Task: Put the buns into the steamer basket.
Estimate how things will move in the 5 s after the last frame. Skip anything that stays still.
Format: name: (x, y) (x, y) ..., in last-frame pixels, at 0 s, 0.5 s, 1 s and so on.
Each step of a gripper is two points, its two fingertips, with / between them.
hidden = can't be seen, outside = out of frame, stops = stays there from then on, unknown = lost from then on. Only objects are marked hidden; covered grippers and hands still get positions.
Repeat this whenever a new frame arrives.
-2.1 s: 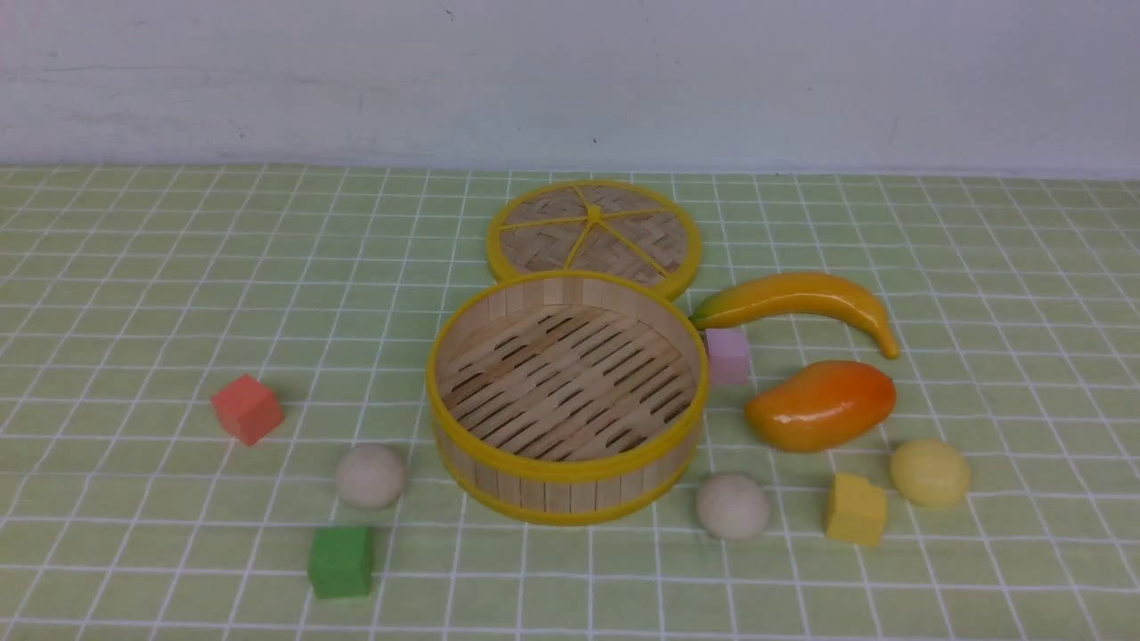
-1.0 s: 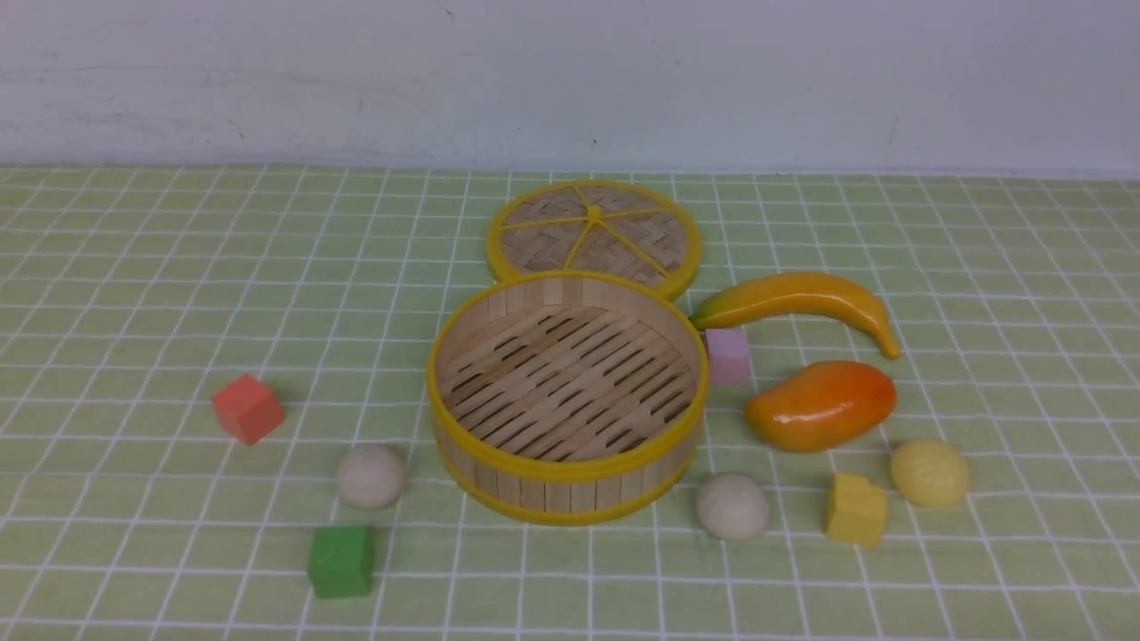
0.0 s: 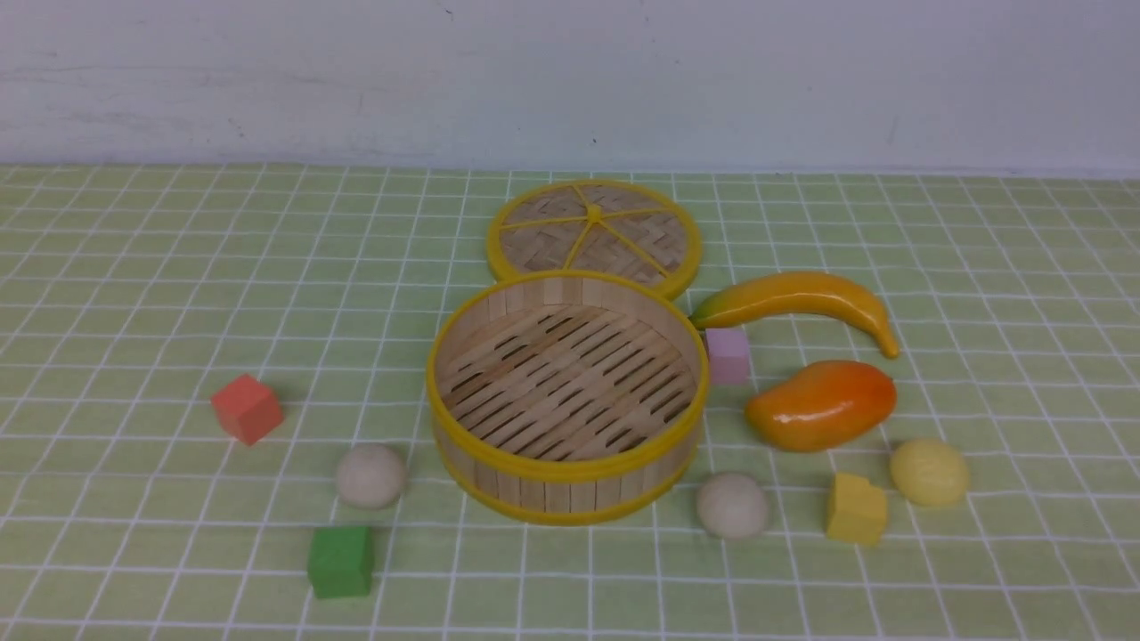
yellow bun: (930, 474) (930, 474) (930, 474) (930, 474) (930, 474) (877, 438) (746, 348) (638, 288) (622, 347) stops
robot's right gripper: outside outside (1133, 257)/outside (959, 414)/(997, 419) (920, 452)/(955, 457) (945, 443)/(946, 444) (910, 243)/(911, 243) (627, 279)/(628, 280) (622, 298)/(652, 299) (738, 335)/(798, 322) (712, 493)/(768, 481)

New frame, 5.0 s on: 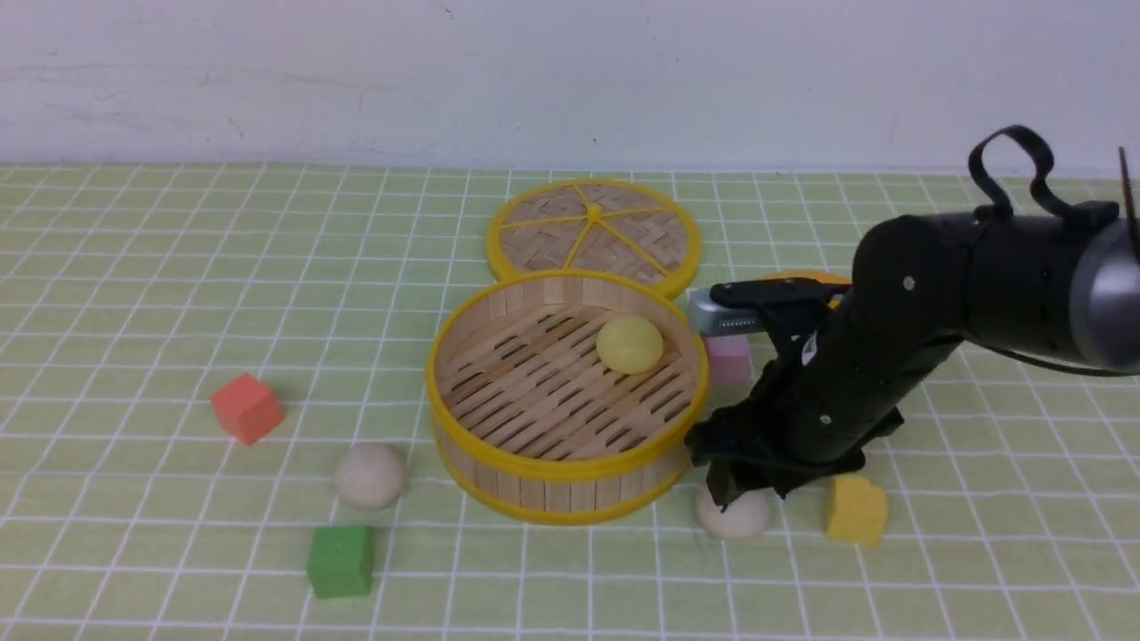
white bun: (732, 506) (732, 504) (698, 335) (650, 387) (644, 408) stops
robot's right gripper: (712, 493)/(768, 481) (729, 499)/(733, 498) (704, 324)/(708, 324) (644, 397)/(656, 395) (638, 331)/(694, 325) outside outside outside outside outside outside

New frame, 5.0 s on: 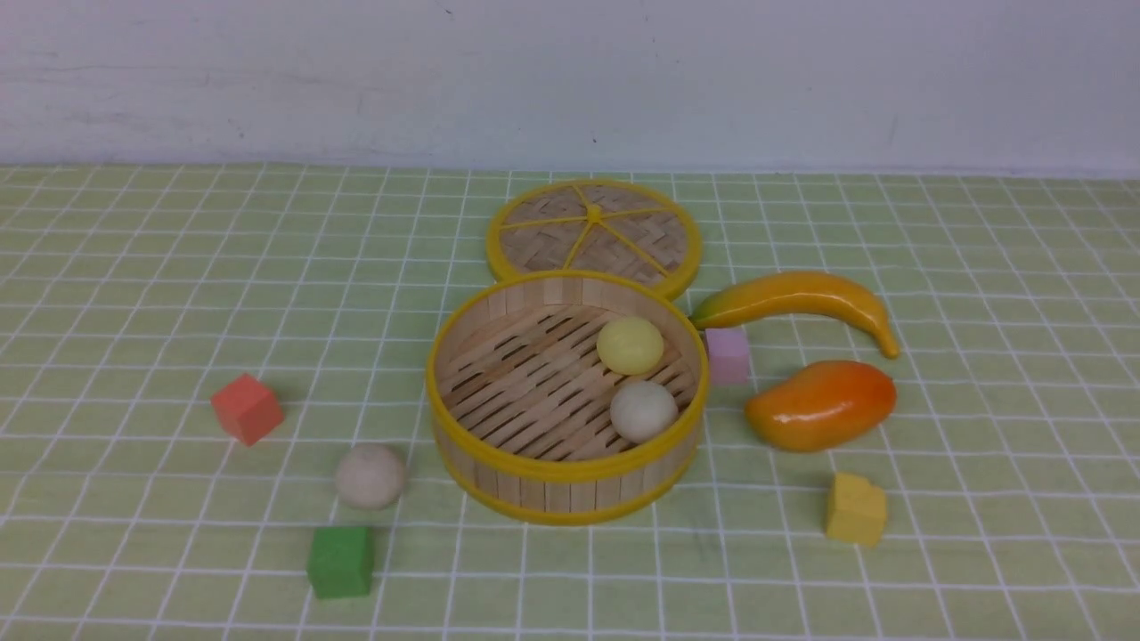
white bun: (370, 475) (370, 475) (370, 475) (370, 475) (370, 475) (370, 475) (370, 475) (371, 476) (372, 477) (365, 465) (511, 321)
robot's left gripper: outside outside outside outside outside (151, 286)/(192, 267) (332, 413)/(370, 416) (348, 446)/(382, 451) (359, 454)/(388, 459) (368, 444)/(368, 444) (510, 310)/(510, 310)

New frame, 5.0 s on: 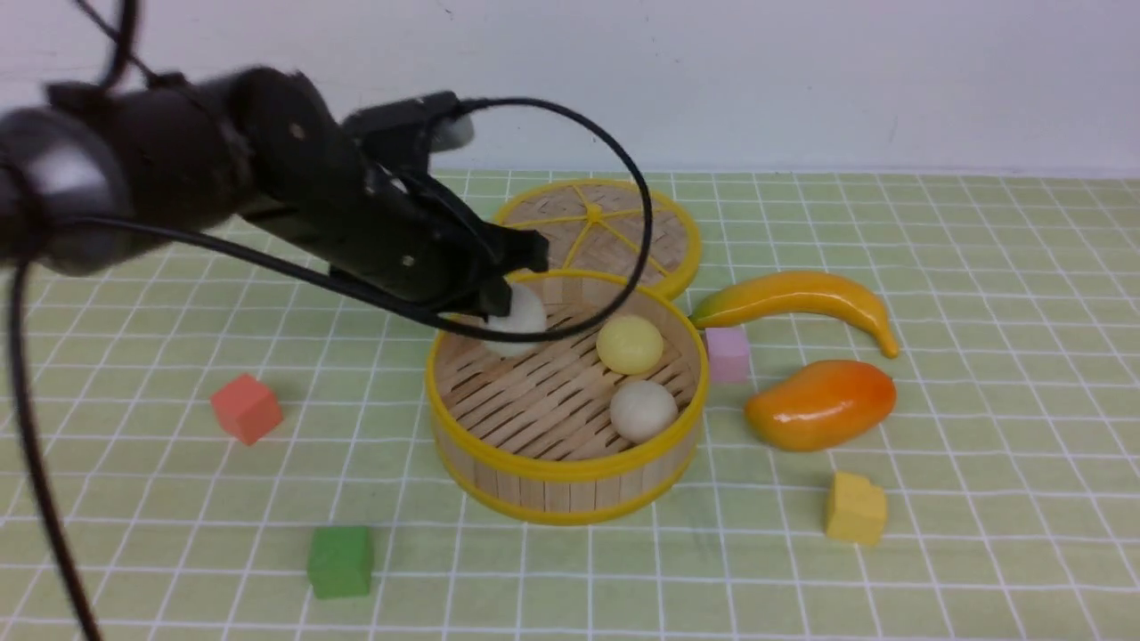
white bun: (511, 319) (512, 352) (513, 386) stops
robot's left gripper: (505, 305)/(505, 305) (506, 359)/(526, 357) (466, 338)/(511, 336) (330, 413)/(338, 412) outside outside outside outside stops

